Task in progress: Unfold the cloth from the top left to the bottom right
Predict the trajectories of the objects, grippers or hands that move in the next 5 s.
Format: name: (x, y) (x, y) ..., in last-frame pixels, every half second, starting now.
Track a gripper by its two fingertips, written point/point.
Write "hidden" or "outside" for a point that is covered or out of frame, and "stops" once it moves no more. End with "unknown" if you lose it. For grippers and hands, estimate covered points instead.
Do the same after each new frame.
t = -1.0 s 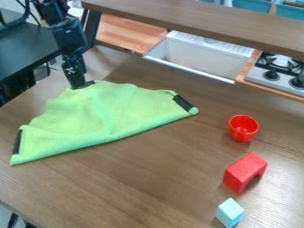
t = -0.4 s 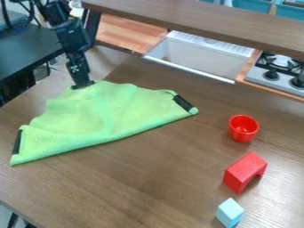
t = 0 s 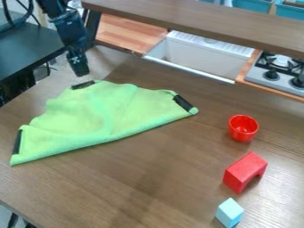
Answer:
green cloth: (96, 118) (96, 118) (96, 118) (96, 118) (97, 118) (97, 117) (98, 117) (98, 114) (98, 120) (101, 125) (118, 135)
black robot gripper: (82, 76)/(84, 71) (81, 81)/(83, 76) (84, 88)/(85, 82) (87, 94)/(87, 86) (88, 94)/(89, 88) (89, 92)/(90, 88) (91, 89)/(92, 87) (90, 87)/(92, 84) (98, 105)/(100, 102) (105, 132)/(107, 128) (112, 168)/(114, 164)

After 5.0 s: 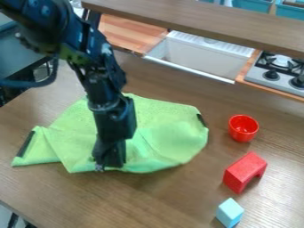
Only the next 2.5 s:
green cloth: (118, 135) (120, 142) (115, 149) (116, 154) (117, 164) (118, 168)
black robot gripper: (112, 168)/(114, 164) (130, 183)/(133, 180) (145, 187)/(147, 183) (149, 198)/(151, 194) (149, 217)/(151, 212) (139, 214)/(152, 194)

